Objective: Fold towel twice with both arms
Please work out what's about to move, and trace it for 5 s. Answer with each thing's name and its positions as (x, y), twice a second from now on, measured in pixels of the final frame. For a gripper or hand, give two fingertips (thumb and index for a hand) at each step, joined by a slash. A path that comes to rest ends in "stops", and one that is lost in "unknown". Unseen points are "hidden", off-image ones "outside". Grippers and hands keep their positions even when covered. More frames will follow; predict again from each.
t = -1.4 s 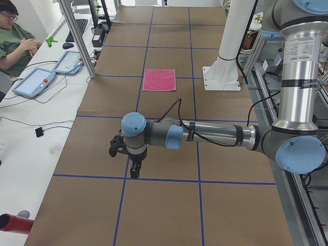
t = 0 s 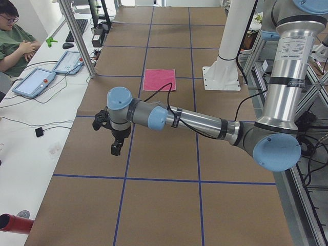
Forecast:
robot's left gripper: (117, 152)/(125, 136) (117, 117)/(123, 103) (141, 93)/(140, 81) (161, 88)/(158, 77) (172, 88)/(169, 77) (174, 89)/(171, 79) (174, 90)/(172, 81) (174, 90)/(172, 82) stops
robot's right gripper: (155, 4)/(155, 0) (143, 17)/(143, 12) (142, 26)/(143, 23) (150, 34)/(152, 32) (155, 41)/(157, 39) stops

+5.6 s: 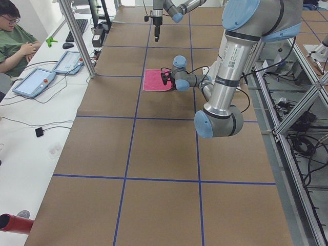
hand on the left: (27, 53)/(28, 61) (27, 53)/(28, 61) (28, 51)/(29, 58) (30, 48)/(30, 55) (32, 46)/(31, 52) stops
robot's right gripper: (157, 42)/(158, 40) (159, 43)/(160, 41) (163, 53)/(165, 50) (169, 62)/(170, 59) (171, 67)/(172, 63) (172, 69)/(173, 65) (173, 70)/(174, 67) (173, 70)/(174, 68) stops

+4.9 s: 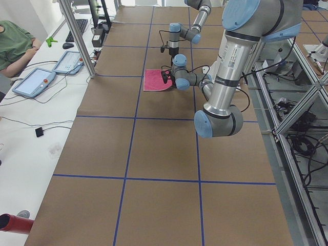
pink and gray towel: (159, 79) (160, 79) (160, 78) (160, 78) (158, 78) (157, 79) (155, 79) stops
green-tipped reacher stick: (55, 34) (54, 33) (53, 32) (49, 31) (35, 27) (21, 23) (13, 21) (12, 21) (11, 21) (15, 21) (19, 21)
hand on the right: (35, 48)/(39, 49) (39, 44)/(42, 47) (42, 41)/(45, 44) (43, 38)/(46, 42) (37, 37)/(40, 41) (31, 36)/(35, 39) (30, 37)/(35, 40) (34, 39)/(39, 43) (39, 42)/(44, 46) stops
hand on the left: (32, 47)/(31, 52) (29, 43)/(30, 48) (26, 38)/(29, 43) (23, 35)/(28, 38) (21, 32)/(25, 30) (20, 29)/(22, 23) (18, 27)/(19, 20) (15, 26)/(15, 19) (13, 24)/(11, 19) stops
robot's left gripper: (173, 85)/(173, 85) (173, 85)/(173, 85) (174, 84)/(174, 84) (174, 82)/(174, 82) (173, 79)/(173, 79) (166, 80)/(166, 80) (159, 79)/(159, 79) (154, 80)/(154, 80) (154, 83)/(154, 83) stops
robot's right gripper: (173, 71)/(173, 70) (173, 70)/(173, 70) (174, 68)/(174, 68) (175, 65)/(175, 65) (172, 63)/(172, 63) (165, 62)/(165, 62) (160, 61)/(160, 61) (156, 62)/(156, 62) (152, 63)/(152, 63) stops

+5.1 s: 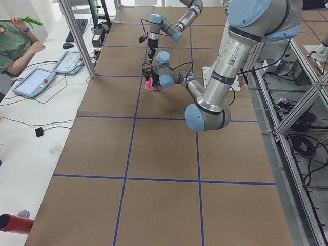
pink and gray towel: (153, 79) (153, 80) (153, 80) (153, 80) (153, 80) (153, 80) (153, 80) (156, 80) (161, 80) (166, 79) (168, 80)
robot's left gripper: (154, 83)/(154, 83) (153, 82)/(153, 82) (152, 86)/(149, 78) (150, 86)/(146, 76) (147, 85)/(143, 75) (147, 85)/(143, 75) (147, 86)/(143, 75) (147, 86)/(143, 75) (145, 86)/(141, 75) stops
robot's right gripper: (151, 63)/(151, 63) (150, 63)/(150, 63) (146, 60)/(149, 58) (148, 60)/(152, 57) (154, 65)/(159, 62) (158, 69)/(162, 65) (159, 70)/(161, 67) (159, 68)/(160, 68) (165, 66)/(165, 66) (178, 69)/(178, 69) (187, 76)/(187, 76)

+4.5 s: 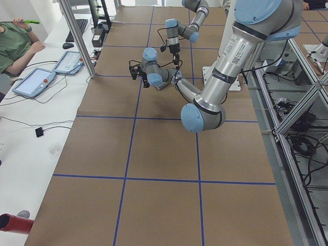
pink and gray towel: (166, 79) (168, 80) (170, 81) (172, 81) (175, 82) stops
robot's left gripper: (145, 87)/(141, 76) (145, 88)/(140, 77) (145, 89)/(141, 78) (149, 86)/(145, 75) (158, 84)/(153, 73) (172, 82)/(167, 72) (179, 83)/(175, 74) (179, 85)/(174, 76) (178, 86)/(173, 77) (181, 88)/(177, 78) (188, 87)/(183, 77)
robot's right gripper: (178, 69)/(178, 69) (187, 76)/(187, 76) (186, 77)/(186, 75) (173, 65)/(176, 62) (158, 53)/(161, 51) (151, 46)/(154, 44) stops

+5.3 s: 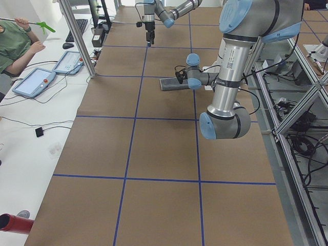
pink and gray towel: (177, 84) (177, 84) (177, 84) (177, 84) (176, 84) (173, 84) (171, 83) (168, 83) (166, 83) (164, 83) (162, 83)
hand on the left: (16, 22)/(15, 18) (16, 23)/(16, 19) (15, 24)/(16, 19) (17, 21)/(18, 17) stops
robot's left gripper: (191, 87)/(186, 77) (193, 87)/(189, 78) (193, 87)/(189, 79) (192, 86)/(190, 81) (191, 82)/(191, 82) (189, 79)/(189, 79) (178, 79)/(178, 79) (170, 76)/(170, 76) (165, 75)/(165, 75) (163, 76)/(163, 75) (161, 77)/(161, 77)

